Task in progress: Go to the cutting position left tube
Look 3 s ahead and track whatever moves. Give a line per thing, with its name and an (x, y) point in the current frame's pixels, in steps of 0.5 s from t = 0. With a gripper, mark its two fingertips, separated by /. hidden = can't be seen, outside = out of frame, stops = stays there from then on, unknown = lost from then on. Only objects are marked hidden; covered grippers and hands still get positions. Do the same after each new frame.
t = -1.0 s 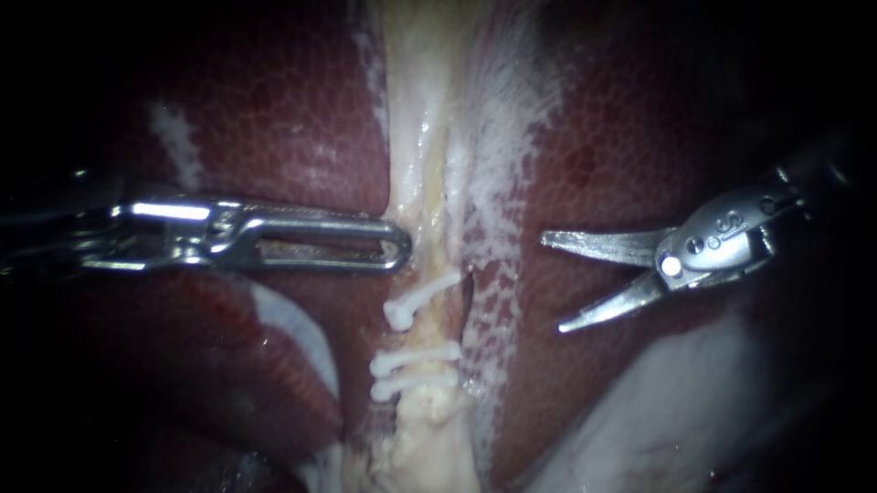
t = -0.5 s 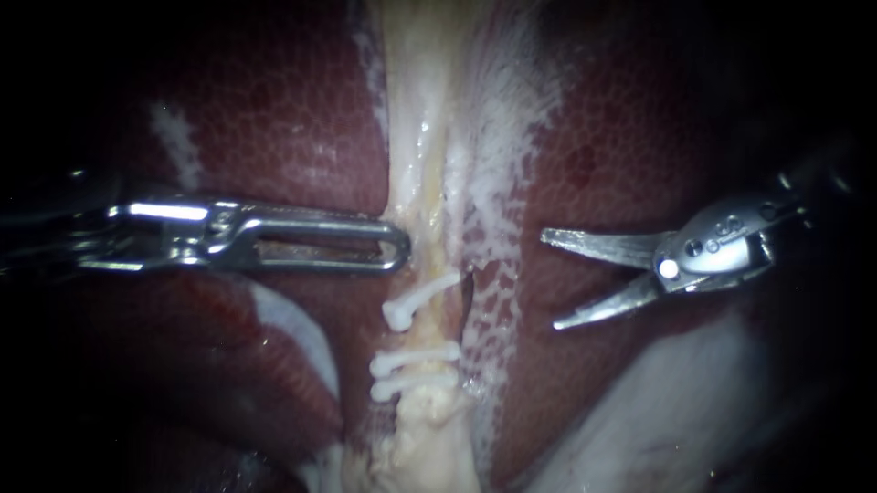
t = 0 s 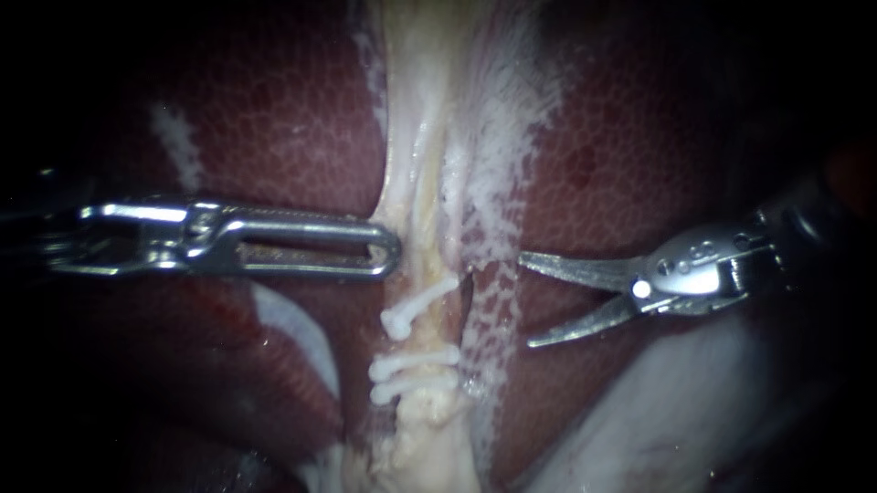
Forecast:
pale tissue tube with white clips: (421, 303) (411, 308) (398, 312) (390, 314) stops
left gripper: (399, 248)/(396, 256) (382, 248)/(380, 256) (364, 250)/(361, 258) (353, 251)/(349, 259) stops
right gripper: (521, 257)/(528, 344) (485, 289)/(496, 371) (446, 305)/(455, 375) (418, 317)/(418, 376) (408, 323)/(388, 374) (394, 330)/(364, 370) (387, 333)/(355, 367)

